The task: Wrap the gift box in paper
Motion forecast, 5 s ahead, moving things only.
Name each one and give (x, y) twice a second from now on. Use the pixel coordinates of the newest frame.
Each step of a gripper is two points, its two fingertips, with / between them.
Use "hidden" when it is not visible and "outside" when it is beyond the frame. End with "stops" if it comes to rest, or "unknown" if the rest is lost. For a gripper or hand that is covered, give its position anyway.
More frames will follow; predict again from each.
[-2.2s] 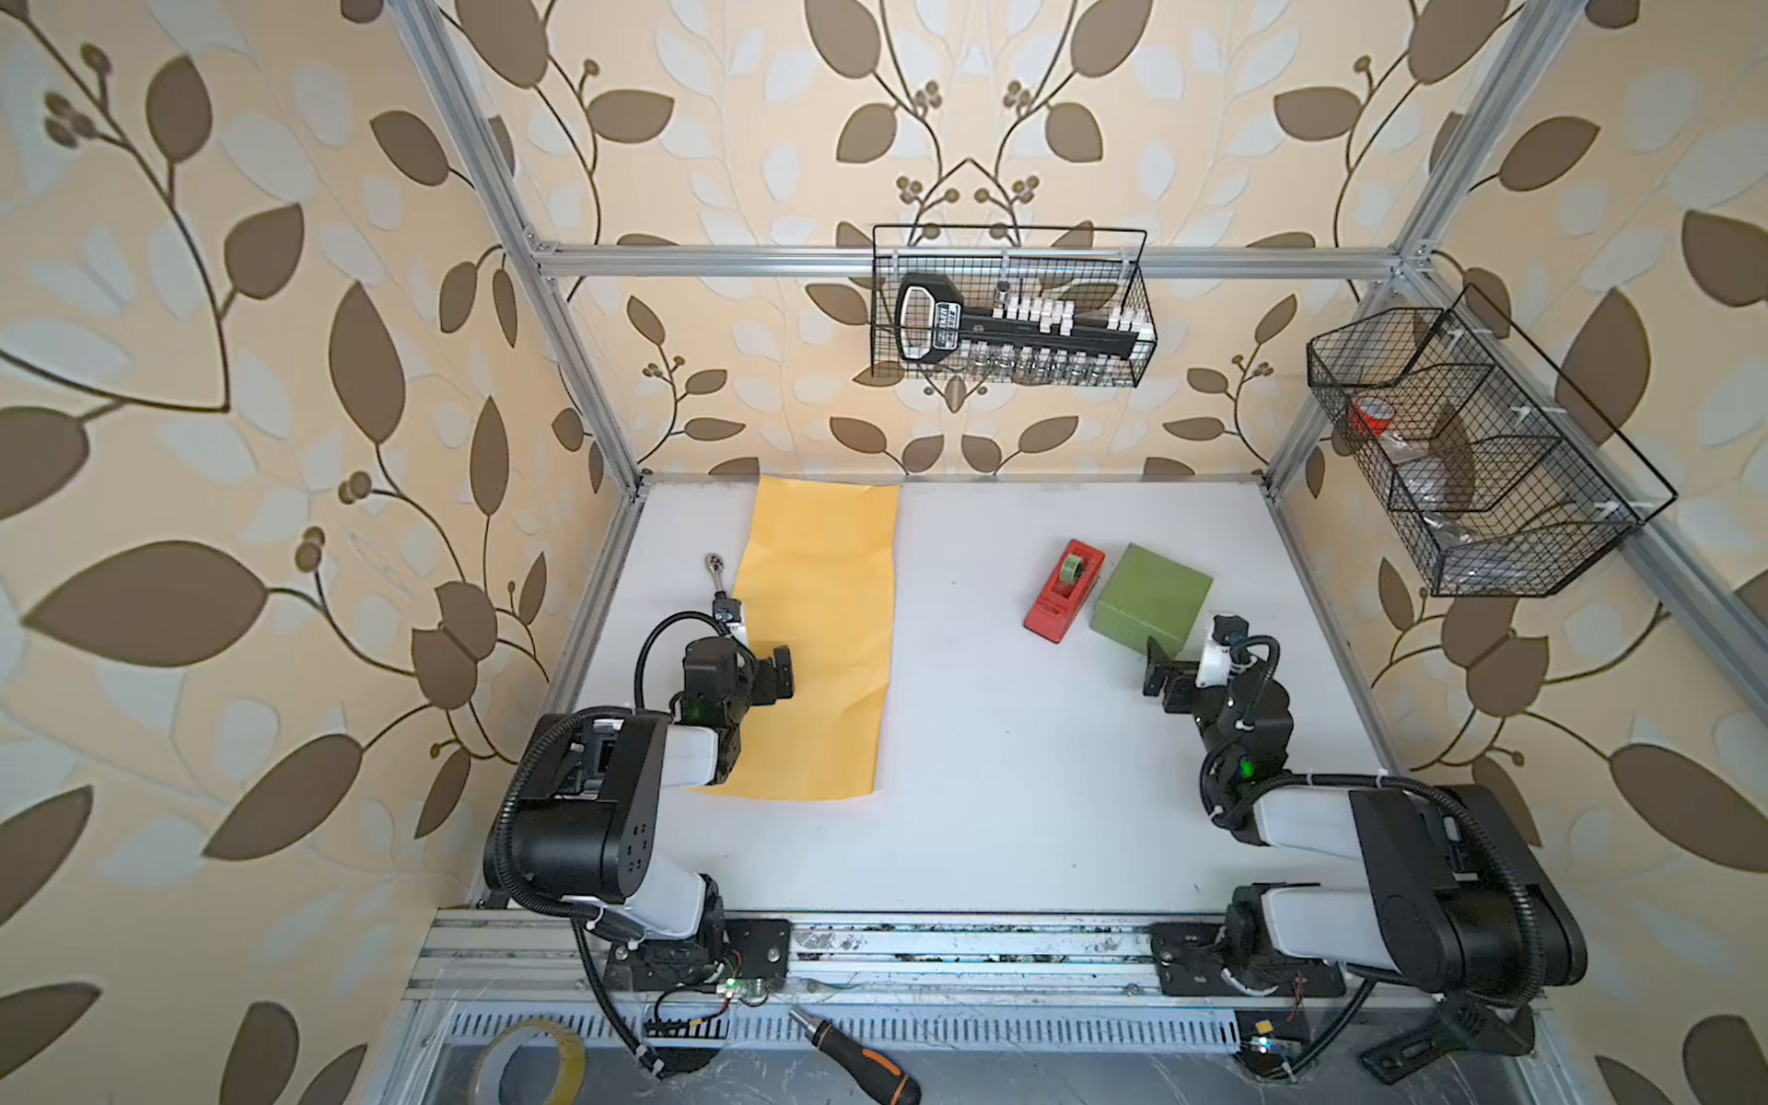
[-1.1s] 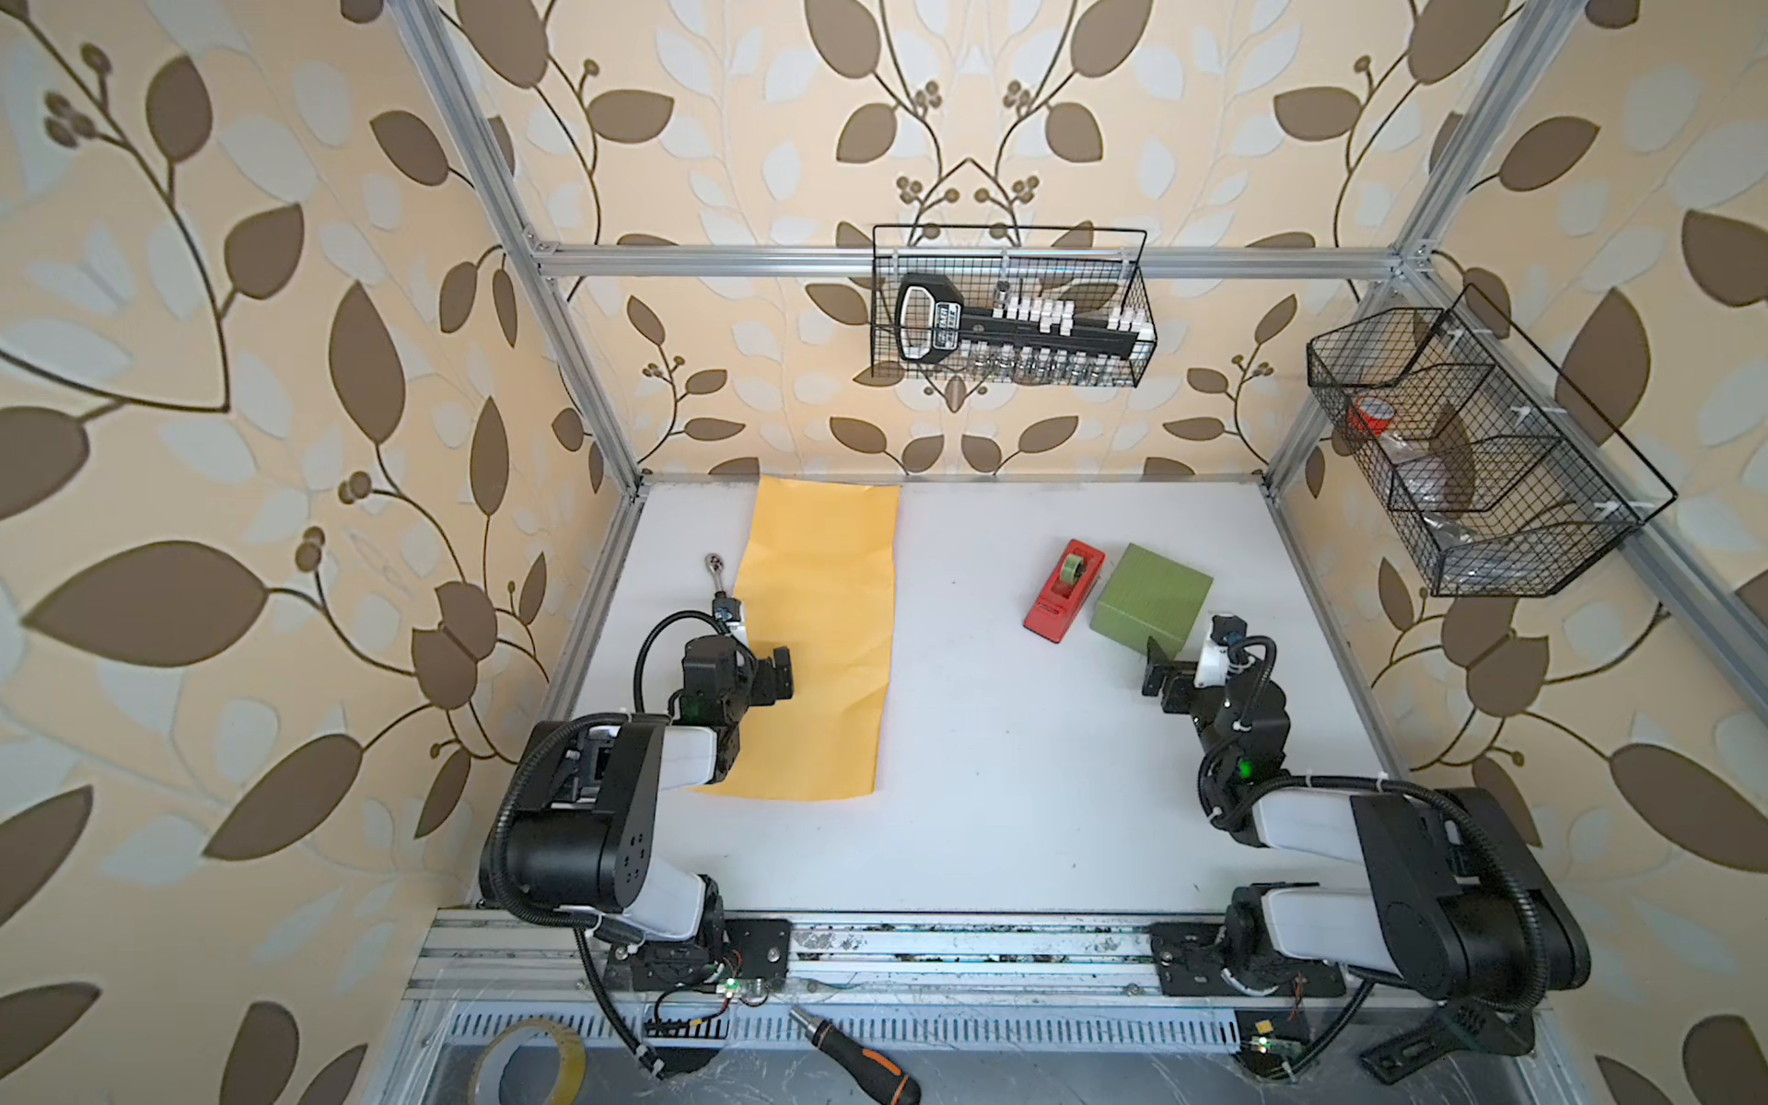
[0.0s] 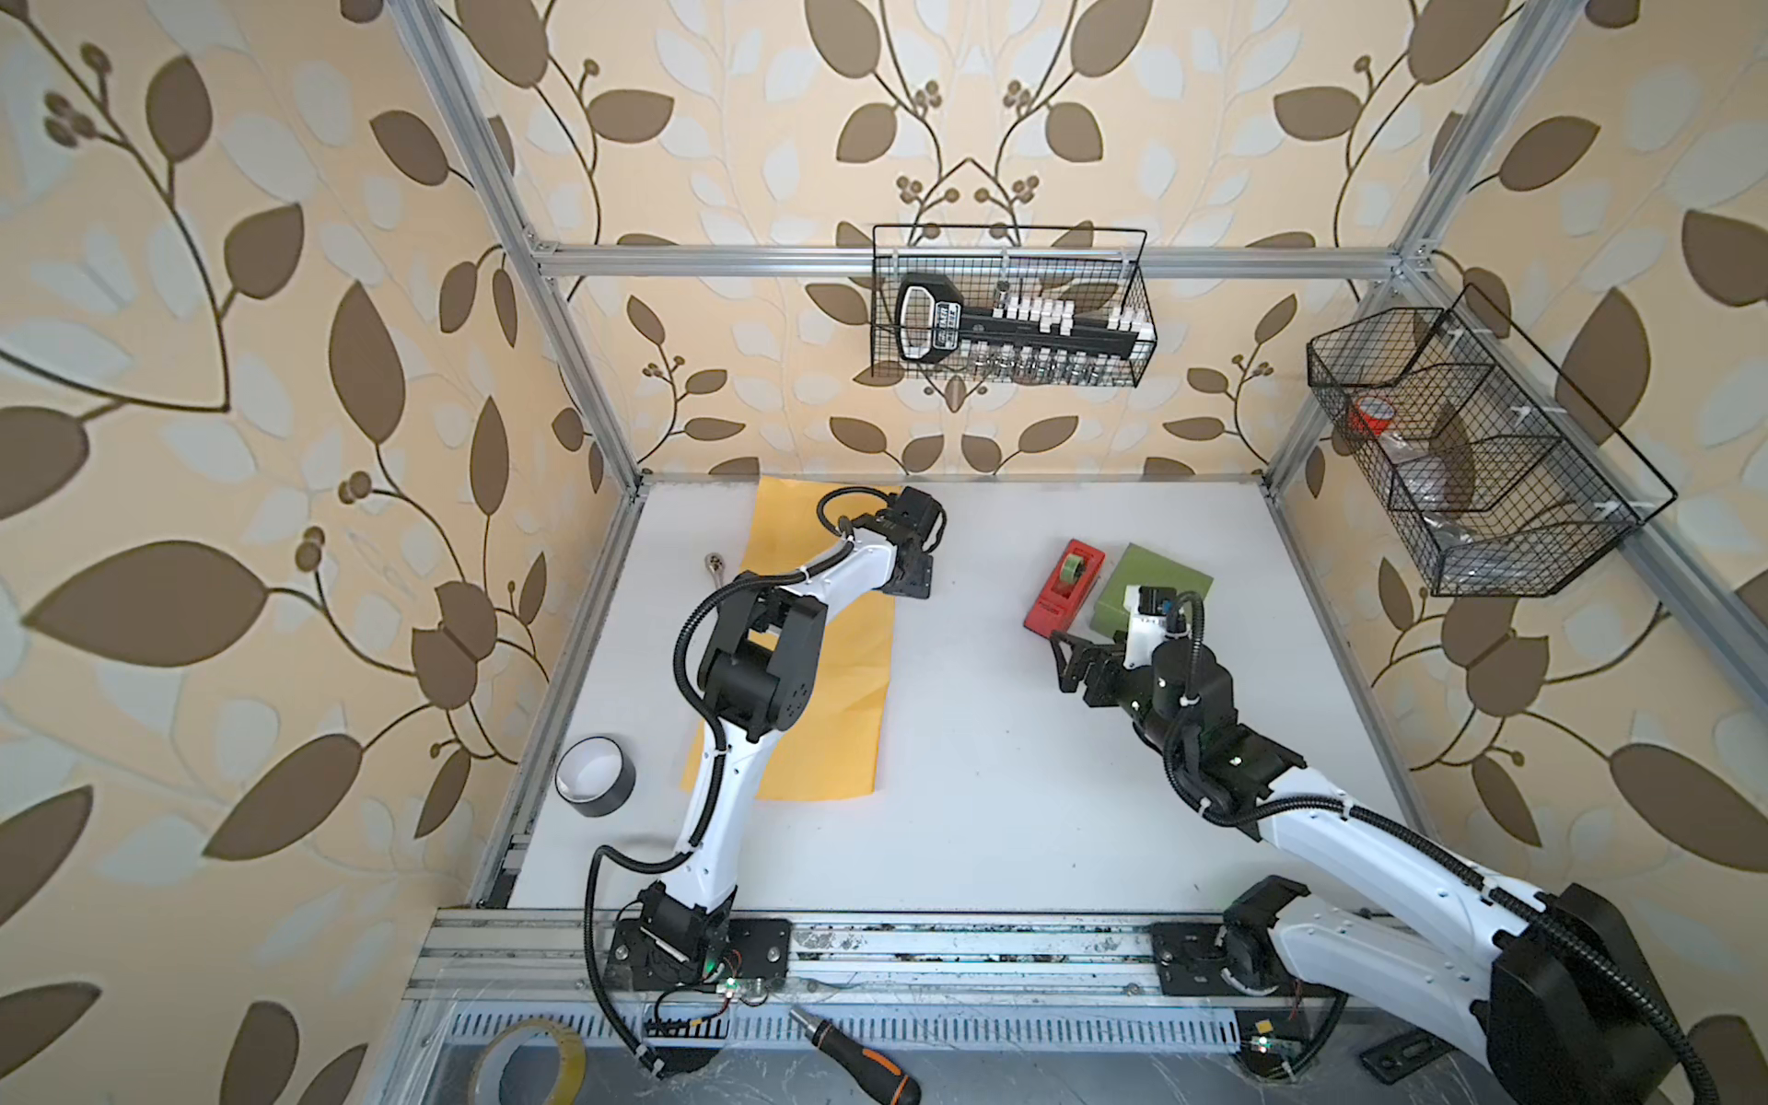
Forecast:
yellow-orange wrapping paper: (809, 638) (809, 638) (776, 682) (843, 743) (920, 771) (956, 773) (962, 744) stops
left gripper: (925, 597)/(895, 591) (925, 572)/(901, 566) (917, 613)/(892, 605) (964, 771)/(953, 754) (1014, 829)/(1008, 812) (1030, 859)/(1030, 843) (1029, 851)/(1030, 834) (1067, 782)/(1056, 762) (1045, 710)/(1059, 680) (979, 723)/(988, 681) (922, 759)/(922, 714)
right gripper: (1064, 688)/(1055, 635) (1072, 688)/(1066, 635) (1122, 677)/(1113, 633) (1174, 627)/(1168, 583) (1182, 613)/(1180, 575) (1168, 619)/(1160, 580) (1160, 625)/(1150, 590) (1160, 622)/(1159, 592) (1167, 614)/(1175, 586) (1168, 624)/(1170, 597) (1137, 687)/(1130, 661)

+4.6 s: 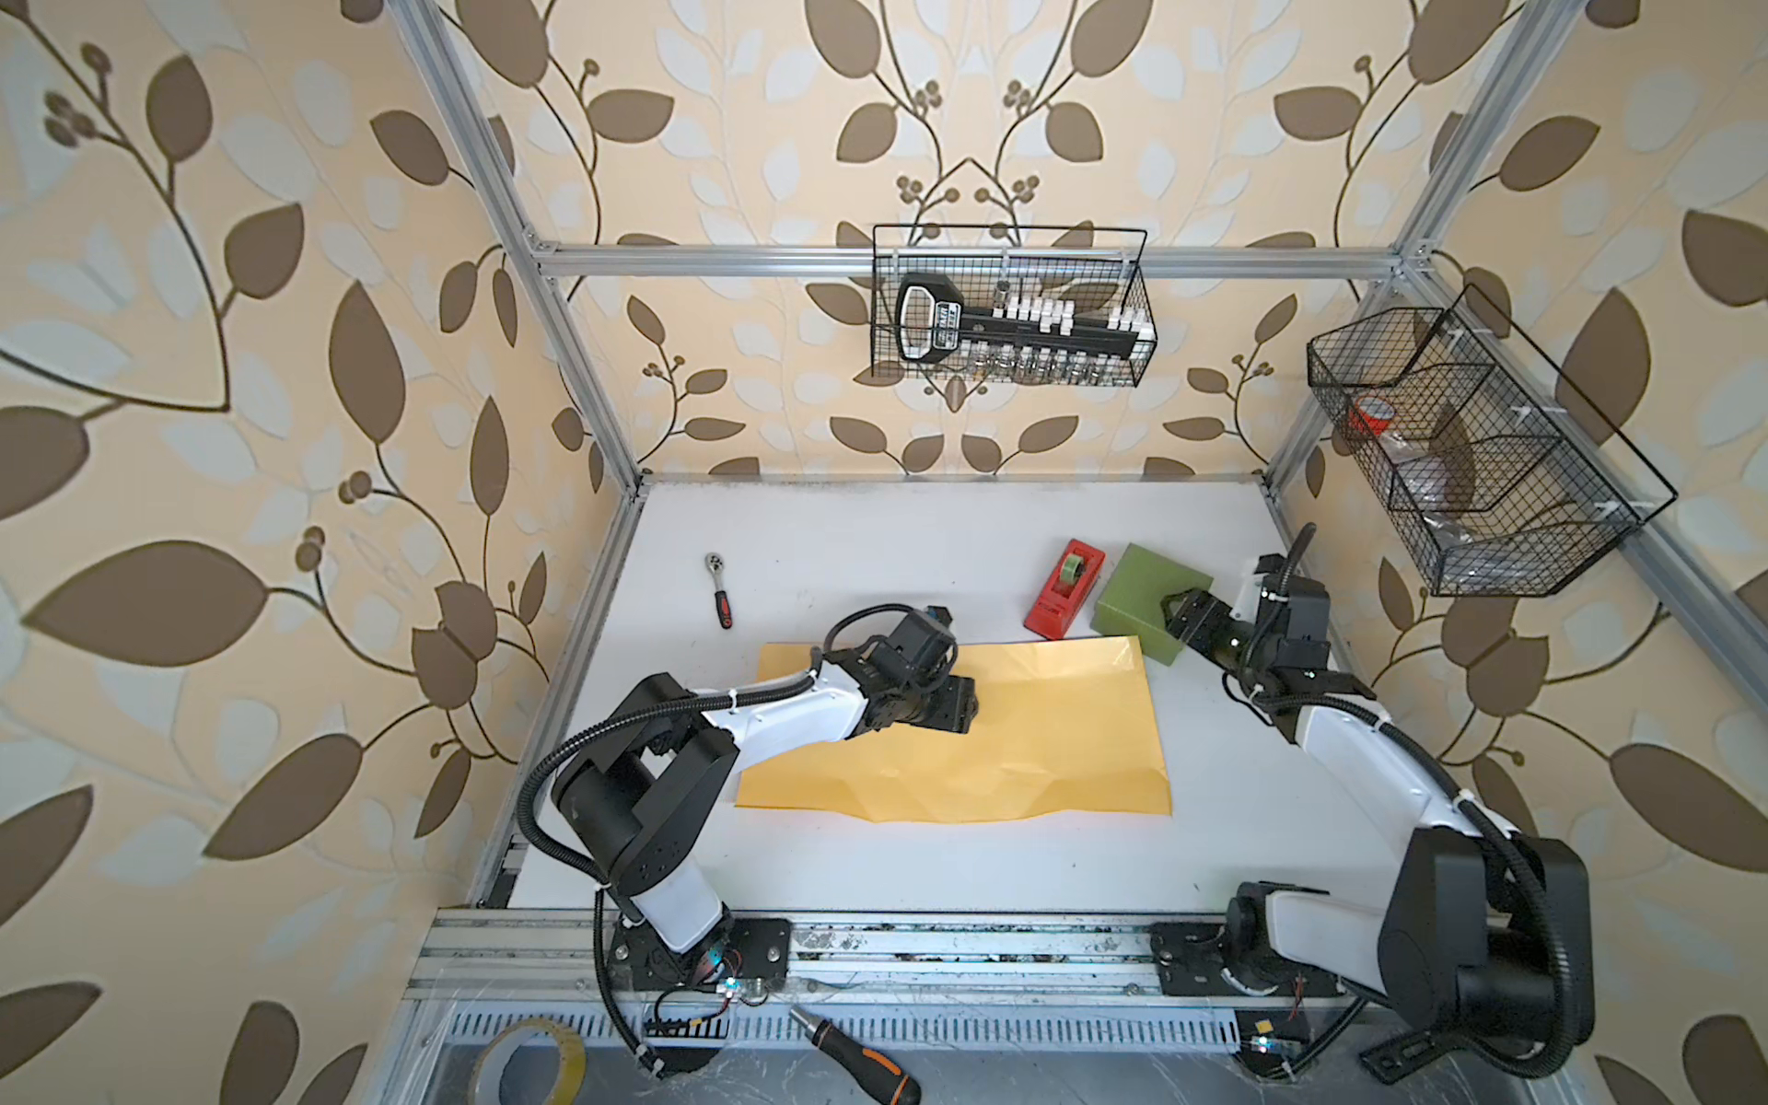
green gift box: (1152, 602) (1152, 602) (1152, 602) (1152, 602) (1152, 602) (1152, 602) (1152, 604) (1159, 607) (1171, 630) (1182, 650) (1177, 644)
left gripper: (967, 729)/(972, 685) (910, 767)/(910, 722) (854, 805)/(847, 758) (950, 702)/(945, 657) (1064, 617)/(1065, 582) (1117, 593)/(1114, 557) (1127, 604)/(1125, 564) (1136, 614)/(1134, 573) (1149, 635)/(1148, 593) stops
right gripper: (1168, 627)/(1168, 599) (1130, 702)/(1121, 676) (1091, 778)/(1073, 753) (1155, 680)/(1146, 652) (1185, 623)/(1180, 597) (1180, 622)/(1171, 599) (1180, 626)/(1171, 604) (1188, 627)/(1178, 603) (1195, 653)/(1182, 627) (1199, 678)/(1186, 650) (1199, 673)/(1185, 645)

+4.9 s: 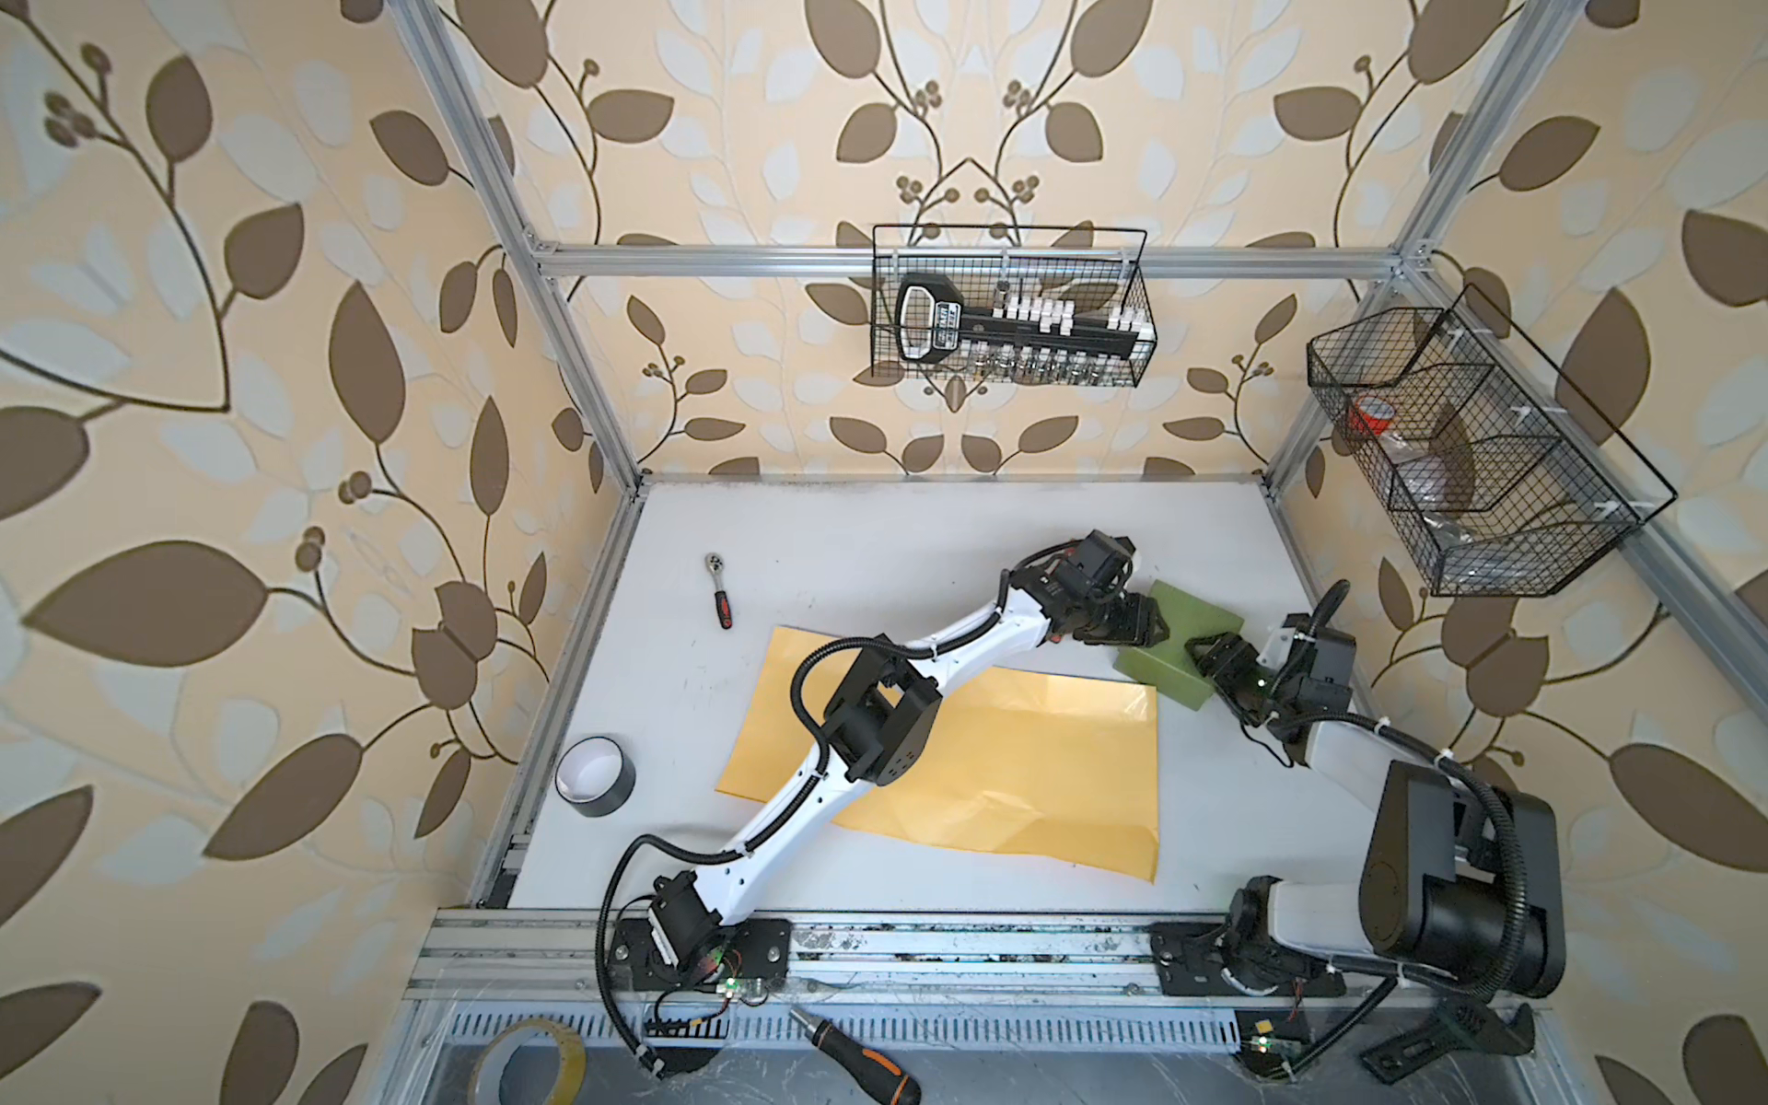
green gift box: (1180, 644) (1164, 645) (1149, 646) (1080, 692) (997, 749) (1007, 731) (1019, 710) (1019, 710) (1015, 710) (995, 712) (972, 715)
left gripper: (1158, 644)/(1155, 599) (1140, 641)/(1136, 597) (1122, 639)/(1117, 594) (1039, 679)/(1033, 632) (939, 729)/(934, 680) (920, 712)/(909, 669) (934, 702)/(920, 663) (1019, 742)/(1034, 698) (1079, 732)/(1108, 692) (1061, 738)/(1091, 700) (1028, 752)/(1056, 716)
right gripper: (1202, 671)/(1188, 644) (1187, 681)/(1172, 651) (1171, 691)/(1155, 659) (1129, 711)/(1108, 675) (1080, 732)/(1052, 693) (1095, 707)/(1071, 675) (1097, 680)/(1077, 655) (1113, 717)/(1093, 694) (1120, 731)/(1101, 711) stops

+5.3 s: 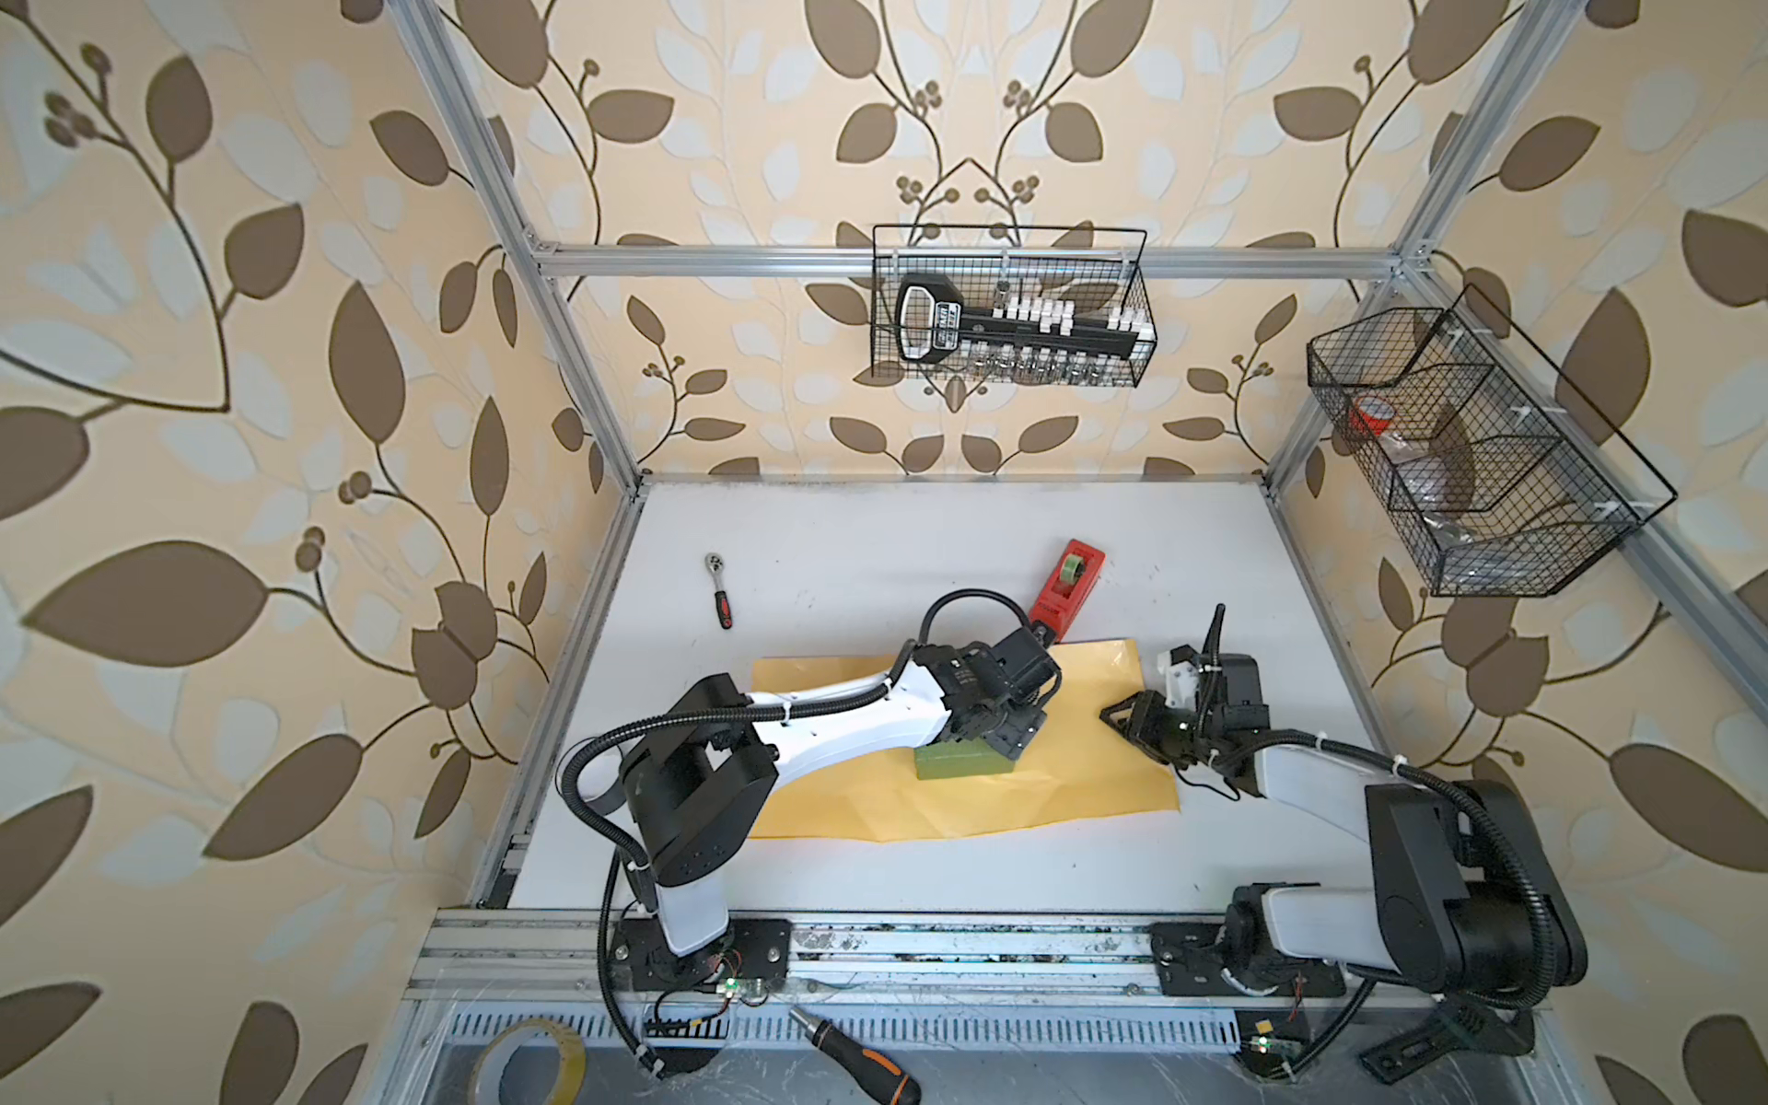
left gripper: (1014, 754)/(1042, 715) (1012, 692)/(1031, 649) (1018, 686)/(1041, 649) (1005, 712)/(1031, 681) (983, 709)/(1004, 670) (949, 725)/(952, 681) (937, 738)/(931, 692) (927, 748)/(931, 695) (920, 801)/(934, 746) (939, 776)/(947, 727) (947, 740)/(942, 696)
right gripper: (1122, 732)/(1102, 713) (1105, 732)/(1086, 711) (1100, 736)/(1080, 714) (1100, 738)/(1080, 715) (1100, 738)/(1080, 715) (1100, 734)/(1080, 712) (1101, 732)/(1081, 709) (1107, 732)/(1089, 706) (1119, 743)/(1105, 715) (1116, 751)/(1108, 721) (1091, 751)/(1080, 724)

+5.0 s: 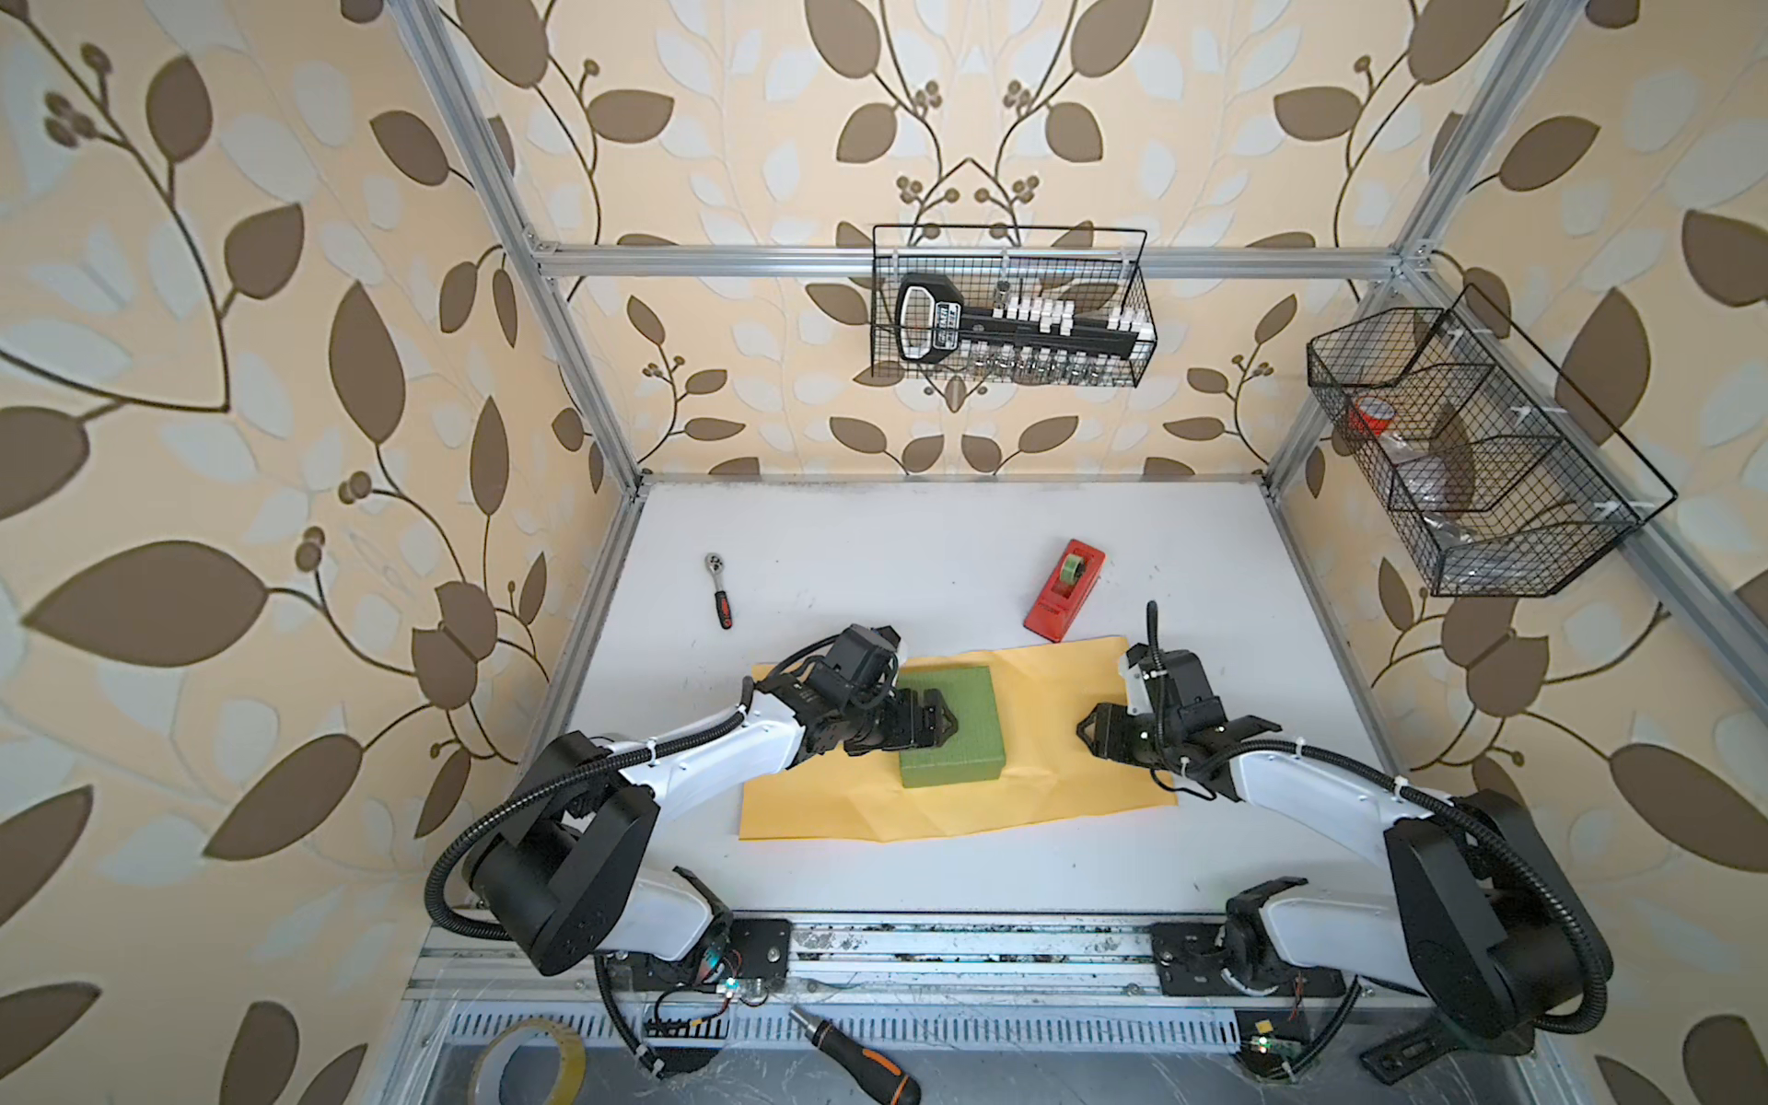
left gripper: (947, 740)/(942, 696) (925, 729)/(918, 685) (903, 718)/(895, 674) (878, 694)/(865, 655) (889, 680)/(873, 641) (922, 695)/(902, 657) (942, 704)/(920, 666) (945, 727)/(920, 685) stops
right gripper: (1091, 751)/(1080, 724) (1098, 750)/(1086, 722) (1105, 749)/(1091, 721) (1103, 757)/(1086, 732) (1105, 768)/(1090, 743) (1119, 782)/(1108, 757) (1127, 793)/(1119, 768) stops

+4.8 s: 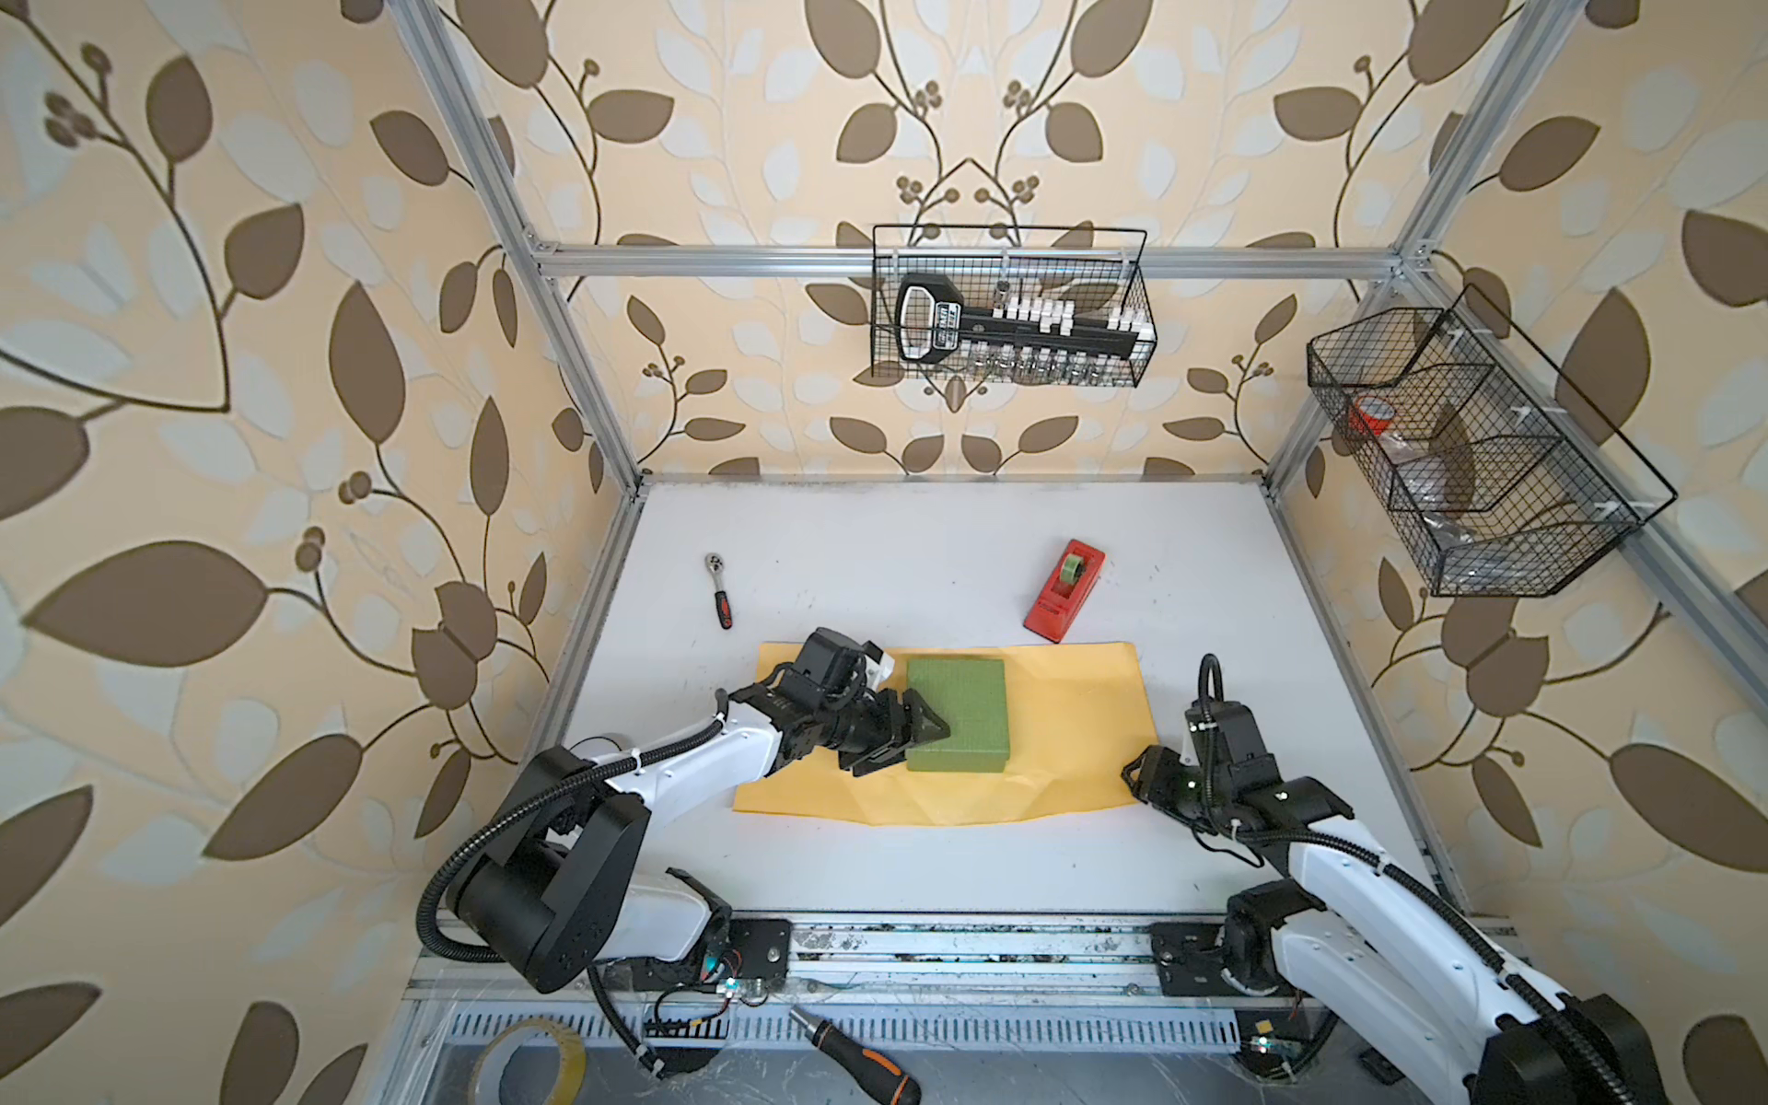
yellow-orange wrapping paper: (950, 732) (948, 732) (947, 732) (947, 732) (945, 729) (917, 729) (899, 729) stops
left gripper: (947, 735)/(917, 693) (928, 729)/(905, 687) (920, 725)/(901, 683) (920, 720)/(902, 679) (931, 691)/(914, 646) (974, 679)/(947, 636) (1000, 669)/(969, 631) (998, 670)/(975, 644) (993, 679)/(979, 664) (985, 684)/(977, 673) (961, 691)/(955, 681)
right gripper: (1135, 793)/(1124, 771) (1141, 781)/(1128, 757) (1149, 778)/(1135, 755) (1155, 779)/(1147, 757) (1144, 762)/(1135, 735) (1069, 754)/(1059, 730) (1016, 750)/(1005, 729) (1001, 751)/(988, 732) (998, 756)/(984, 732) (1008, 764)/(988, 727) (1037, 757)/(1008, 704)

